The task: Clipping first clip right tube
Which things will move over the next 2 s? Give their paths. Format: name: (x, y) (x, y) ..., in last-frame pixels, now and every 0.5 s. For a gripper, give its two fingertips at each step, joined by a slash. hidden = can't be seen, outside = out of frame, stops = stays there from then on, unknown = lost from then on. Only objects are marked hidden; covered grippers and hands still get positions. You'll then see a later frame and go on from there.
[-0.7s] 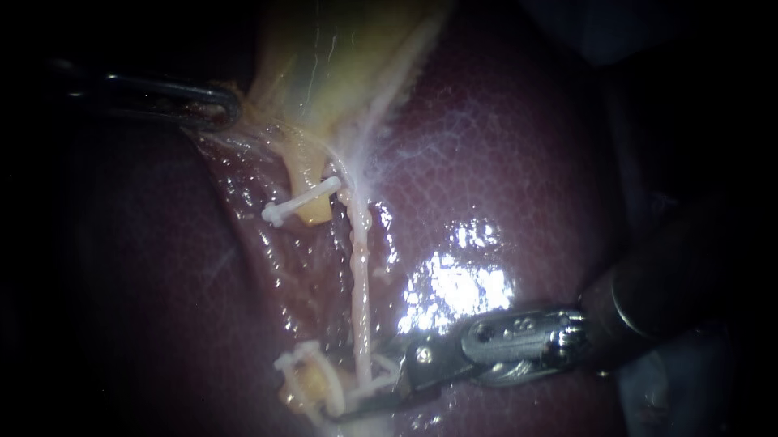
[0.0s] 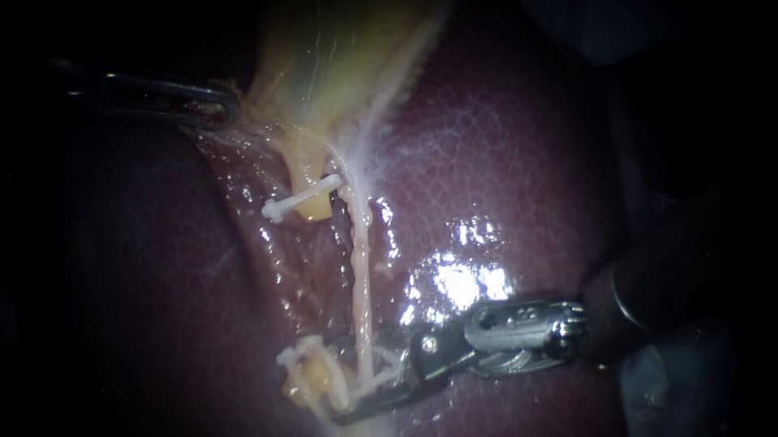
white surgical clip: (365, 375) (372, 334) (375, 351) (375, 360) (365, 365)
right gripper: (337, 419)/(323, 354) (326, 378)/(331, 316) (340, 398)/(330, 333) (345, 408)/(329, 342) (326, 399)/(317, 359)

